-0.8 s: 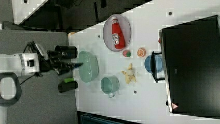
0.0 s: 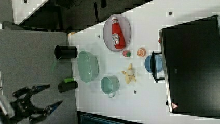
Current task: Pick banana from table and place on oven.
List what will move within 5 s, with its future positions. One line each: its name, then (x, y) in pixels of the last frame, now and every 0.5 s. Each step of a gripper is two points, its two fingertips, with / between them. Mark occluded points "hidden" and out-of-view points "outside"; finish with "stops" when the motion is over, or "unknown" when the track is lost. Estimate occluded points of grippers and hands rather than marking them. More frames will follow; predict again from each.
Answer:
yellow peeled plush banana: (129, 74) (129, 74) (129, 74) (129, 74) (129, 73) (129, 70) (115, 71) (95, 75) (76, 78) (115, 78) (165, 78)
black two-finger gripper: (50, 86)/(63, 101) (91, 74)/(100, 86) (110, 71)/(118, 82) (121, 73)/(129, 82) (127, 73)/(133, 80) (127, 73)/(131, 77) (113, 76)/(117, 79) (94, 80)/(99, 83) (75, 84)/(80, 87) (114, 84)/(119, 88) (164, 84)/(169, 89)

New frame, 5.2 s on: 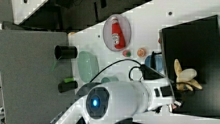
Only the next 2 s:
yellow peeled plush banana: (185, 78) (181, 70) (178, 63) stops
black two-finger gripper: (184, 84)/(189, 89) (170, 76)/(181, 85) (153, 68)/(168, 81) (95, 68)/(108, 83) (65, 68)/(77, 84)

